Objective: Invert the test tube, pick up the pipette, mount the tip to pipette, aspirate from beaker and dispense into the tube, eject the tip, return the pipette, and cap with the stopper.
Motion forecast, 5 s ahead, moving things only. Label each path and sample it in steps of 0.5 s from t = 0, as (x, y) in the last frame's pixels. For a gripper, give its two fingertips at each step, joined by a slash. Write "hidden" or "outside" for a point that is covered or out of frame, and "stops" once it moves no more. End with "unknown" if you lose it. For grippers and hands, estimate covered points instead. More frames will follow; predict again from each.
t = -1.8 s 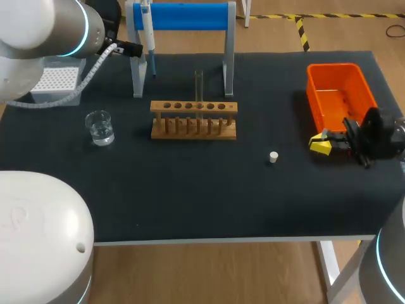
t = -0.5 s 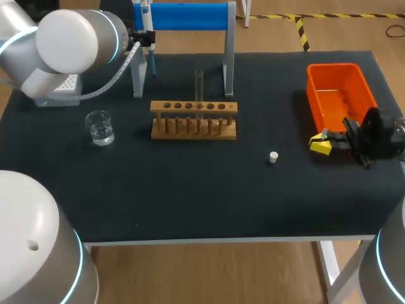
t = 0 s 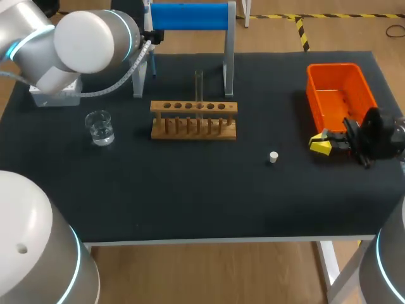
robot's left gripper: (126, 28)/(157, 31) (130, 26)/(161, 29) (132, 22)/(162, 24) (133, 20)/(163, 21) (134, 17)/(164, 18) (141, 17)/(156, 17) (141, 17)/(156, 17) (141, 18)/(156, 18) (142, 18)/(156, 19) (143, 19)/(155, 19) (145, 19)/(152, 19)

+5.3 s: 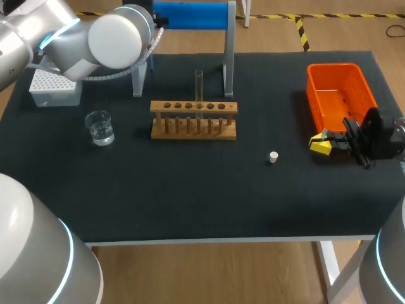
white and blue pipette: (147, 27) (147, 14) (140, 8) (134, 8) (137, 6) (134, 8) (142, 11) (151, 15) (163, 18) (181, 18) (198, 18)
robot's left gripper: (143, 13)/(151, 14) outside outside outside outside outside outside/(145, 2) outside/(151, 3) (167, 3)/(171, 10) outside outside/(207, 1)

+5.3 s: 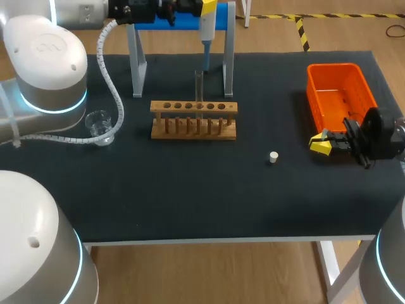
white and blue pipette: (209, 18) (215, 21) (217, 23) (217, 23) (216, 24) (216, 24) (216, 24) (215, 24) (212, 24) (209, 26) (206, 28)
robot's left gripper: outside/(216, 1) outside/(223, 6) (222, 1)/(226, 8) (222, 2)/(226, 9) (222, 3)/(225, 10) (222, 3)/(225, 10) (222, 3)/(225, 10) (222, 3)/(225, 10) (219, 3)/(221, 11) (213, 4)/(214, 11) (212, 8)/(214, 15)

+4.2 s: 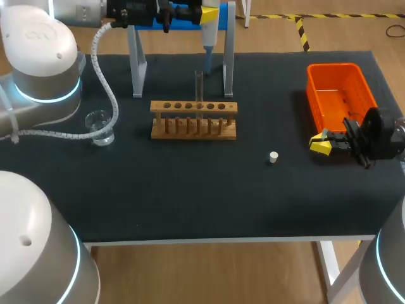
translucent blue pipette tip: (322, 140) (322, 140) (322, 140) (320, 140) (306, 137) (282, 126) (259, 113) (238, 103) (226, 103) (215, 103) (207, 100)
robot's right gripper: (309, 145)/(308, 143) (309, 145)/(308, 143) (309, 145)/(308, 143) (309, 145)/(308, 143) (292, 142)/(292, 140) (270, 128)/(270, 126) (246, 114)/(245, 112) (226, 107)/(226, 106) (213, 107)/(213, 105) (203, 107)/(203, 105) (195, 104)/(195, 103)

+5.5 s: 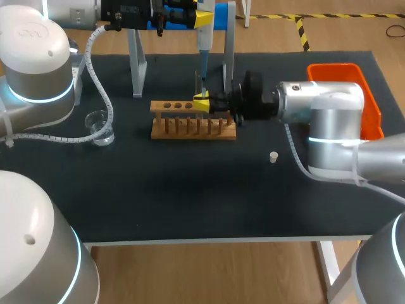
translucent blue pipette tip: (203, 98) (203, 94) (204, 93) (203, 91) (203, 91) (203, 91) (203, 90) (202, 89) (203, 89) (203, 87) (203, 85)
robot's right gripper: (191, 102)/(191, 101) (191, 97)/(191, 96) (192, 96)/(192, 95) (191, 95)/(191, 93) (191, 94)/(191, 92) (191, 92)/(191, 91) (190, 94)/(190, 92) (190, 92)/(190, 90) (191, 91)/(191, 89) stops

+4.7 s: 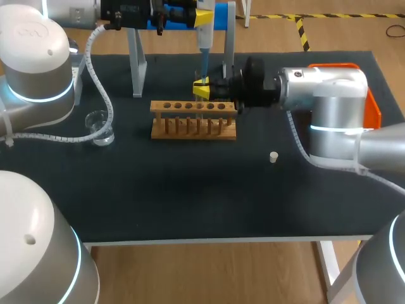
white and blue pipette: (205, 27) (206, 24) (205, 26) (204, 29) (204, 29) (204, 29) (204, 29) (196, 29) (159, 30) (124, 36) (89, 42)
translucent blue pipette tip: (203, 87) (203, 84) (202, 86) (202, 88) (202, 88) (202, 88) (202, 88) (194, 88) (161, 88) (132, 92) (103, 96)
robot's left gripper: (211, 6)/(213, 13) (211, 4)/(213, 11) (212, 1)/(214, 9) (211, 7)/(213, 14) (211, 7)/(213, 14) (211, 7)/(213, 14) (211, 7)/(213, 14) (205, 7)/(207, 14) (161, 8)/(164, 15) (116, 18)/(119, 24) (89, 26)/(93, 32)
robot's right gripper: (191, 88)/(191, 87) (191, 85)/(190, 83) (191, 81)/(191, 79) (199, 105)/(197, 87) (229, 139)/(226, 114) (235, 142)/(231, 116) stops

